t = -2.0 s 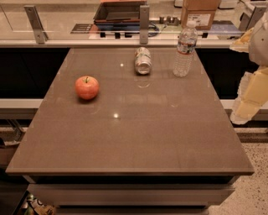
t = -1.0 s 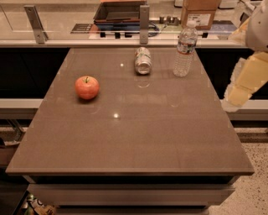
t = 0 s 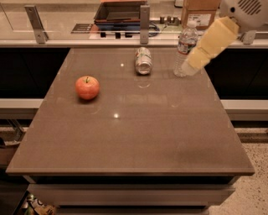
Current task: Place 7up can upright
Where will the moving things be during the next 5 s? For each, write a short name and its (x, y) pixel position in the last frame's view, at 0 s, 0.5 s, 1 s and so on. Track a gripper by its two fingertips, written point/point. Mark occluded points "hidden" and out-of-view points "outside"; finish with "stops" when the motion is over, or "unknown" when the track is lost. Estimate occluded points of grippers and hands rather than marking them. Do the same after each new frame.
robot gripper with yellow padded fingers: (186, 71)/(217, 25) (164, 60)/(216, 27) (157, 55)/(217, 25) (151, 50)/(214, 23) (137, 45)/(202, 21) (120, 44)/(185, 21) (107, 42)/(170, 21) (108, 39)/(166, 23) (112, 38)/(168, 24) (117, 36)/(171, 24) (119, 39)/(171, 28)

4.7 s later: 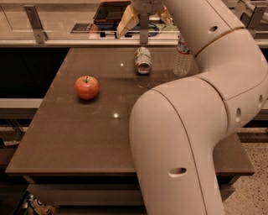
robot gripper with yellow padded fingers: (119, 36)/(171, 25) (120, 41)/(170, 30) (121, 46)/(170, 36) (118, 50)/(166, 41) (119, 52)/(167, 45) (120, 55)/(167, 50) (120, 56)/(167, 52) (119, 58)/(166, 53) (119, 59)/(165, 55) stops

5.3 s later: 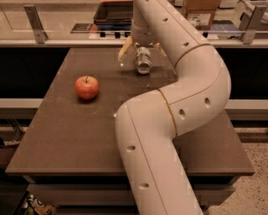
silver and green 7up can: (143, 61) (143, 61) (143, 61) (142, 61) (140, 62) (139, 62) (139, 61) (139, 61) (139, 61) (143, 56) (148, 51)
robot gripper with yellow padded fingers: (120, 60)/(165, 56) (119, 61)/(163, 57) (118, 61)/(162, 58) (121, 63)/(158, 58) (125, 64)/(153, 59) (128, 65)/(150, 60) (127, 65)/(149, 59) (127, 65)/(148, 59) (127, 65)/(148, 59) (132, 59)/(153, 54) (136, 53)/(157, 48)

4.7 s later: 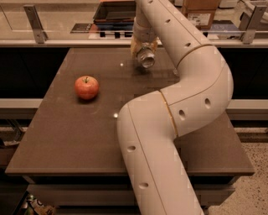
silver and green 7up can: (145, 55) (149, 49) (152, 43) (149, 39) (147, 39) (144, 42) (143, 42) (142, 39) (139, 38) (138, 40) (137, 42)
robot gripper with yellow padded fingers: (134, 58)/(154, 52) (137, 51)/(158, 46) (140, 45)/(160, 39) (136, 39)/(156, 34) (133, 40)/(153, 34) (131, 44)/(150, 37) (130, 44)/(149, 37) (128, 42)/(148, 35) (126, 40)/(144, 34) (125, 42)/(143, 36) (124, 44)/(142, 38)

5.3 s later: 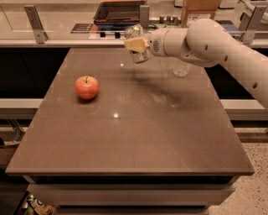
silver and green 7up can: (137, 44) (139, 49) (142, 55) (144, 58) (145, 59) (144, 59) (144, 59) (145, 58) (146, 57) (146, 57) (148, 59)
robot gripper with yellow padded fingers: (125, 45)/(143, 39) (128, 49)/(145, 44) (131, 55)/(148, 49) (133, 58)/(150, 52) (134, 59)/(151, 52) (133, 59)/(150, 52) (133, 58)/(150, 52) (134, 58)/(152, 52) (135, 56)/(153, 51) (136, 56)/(154, 50) (136, 59)/(155, 52)

